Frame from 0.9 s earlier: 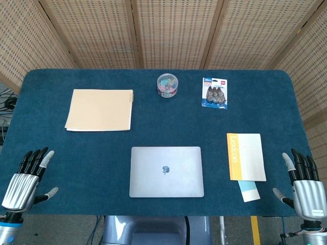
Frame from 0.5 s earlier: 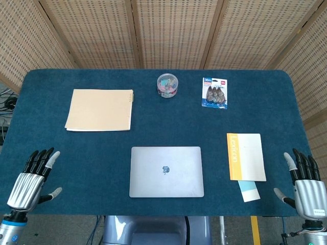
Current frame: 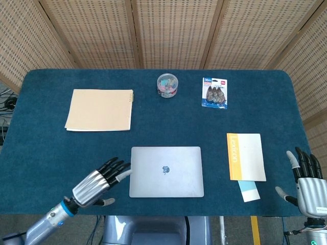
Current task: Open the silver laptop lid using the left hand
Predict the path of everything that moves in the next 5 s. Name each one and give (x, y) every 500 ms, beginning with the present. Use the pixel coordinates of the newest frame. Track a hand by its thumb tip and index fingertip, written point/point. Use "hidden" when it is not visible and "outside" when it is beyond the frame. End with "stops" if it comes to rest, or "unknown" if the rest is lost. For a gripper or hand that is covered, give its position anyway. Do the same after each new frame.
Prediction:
silver laptop: (167, 172) (167, 172) (167, 172) (167, 172) (167, 172) (167, 170) (168, 168) (169, 160) (168, 145) (168, 140) (169, 139)
left robot hand: (114, 200)/(131, 171) (151, 205)/(178, 186) (157, 203)/(185, 185) (162, 201)/(190, 184) (165, 199)/(192, 183) (166, 198)/(193, 182) (168, 195)/(193, 181) (170, 185)/(192, 171) (167, 166)/(185, 148) (167, 157)/(185, 137) (168, 153)/(187, 133)
right robot hand: (276, 187)/(287, 152) (277, 187)/(289, 151) (278, 187)/(290, 150) (279, 187)/(292, 150) (280, 186)/(293, 150) (280, 186)/(294, 150) (280, 186)/(293, 150) (279, 187)/(293, 150) (277, 187)/(289, 150) (263, 188)/(267, 151) (239, 183)/(231, 160)

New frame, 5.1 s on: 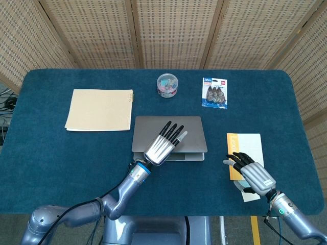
silver laptop: (169, 138) (169, 138) (169, 138) (169, 138) (169, 137) (169, 137) (168, 136) (168, 133) (169, 130) (169, 127) (169, 125)
left robot hand: (169, 153)/(187, 132) (168, 148)/(187, 127) (167, 145)/(185, 124) (167, 145)/(186, 124) (167, 141)/(186, 119) (168, 130)/(188, 109) (169, 118)/(189, 97) (162, 109)/(182, 87) (154, 102)/(166, 87) (147, 97)/(162, 75) (143, 94)/(157, 71)
right robot hand: (234, 182)/(223, 162) (219, 174)/(206, 162) (207, 171)/(195, 161) (204, 169)/(193, 161) (203, 171)/(192, 162) (197, 173)/(185, 166) (194, 173)/(182, 166) stops

